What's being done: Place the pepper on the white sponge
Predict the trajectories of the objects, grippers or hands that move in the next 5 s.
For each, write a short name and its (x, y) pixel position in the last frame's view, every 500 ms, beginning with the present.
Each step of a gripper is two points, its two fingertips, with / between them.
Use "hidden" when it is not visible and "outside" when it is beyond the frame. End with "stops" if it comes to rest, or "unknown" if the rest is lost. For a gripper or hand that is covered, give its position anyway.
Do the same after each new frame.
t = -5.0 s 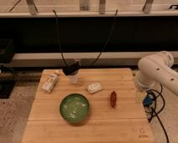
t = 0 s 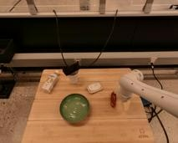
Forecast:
dark red pepper: (113, 100) (112, 100) (111, 101) (111, 102) (110, 103) (109, 104) (108, 104) (107, 103) (107, 103) (107, 105) (107, 106)
robot's right gripper: (124, 111)/(115, 95) (124, 112)/(115, 96) (125, 113)/(115, 97) (126, 114)/(116, 98) (125, 113)/(116, 98) (123, 111)/(117, 101) (125, 113)/(117, 99) (122, 113)/(112, 97) (116, 112)/(106, 97) (114, 112)/(106, 99) (111, 109)/(108, 104)

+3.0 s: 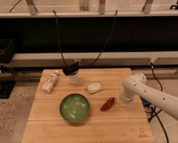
dark red pepper: (108, 104) (107, 103) (107, 103) (107, 105) (107, 106) (107, 103) (104, 98) (100, 94) (98, 91) (98, 88) (99, 85)
robot's right gripper: (125, 113)/(117, 99) (122, 113)/(112, 97) (116, 112)/(106, 97) (114, 112)/(106, 99) (111, 109)/(108, 104) (109, 102)/(108, 101) (107, 100)/(106, 99) (103, 96)/(103, 95) (102, 93)/(101, 92) (101, 90)/(101, 89) (102, 88)/(102, 87)

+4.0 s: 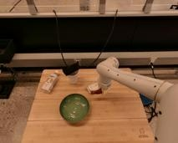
dark red pepper: (98, 91) (98, 88) (99, 85) (99, 84) (97, 84) (97, 84) (96, 84) stops
robot's right gripper: (102, 93)/(101, 92) (101, 90)/(101, 89) (102, 88)/(102, 87) (101, 87)/(100, 86) (100, 86)/(99, 86) (99, 86)/(98, 86) (99, 86)/(98, 85) (98, 86)/(97, 85) stops

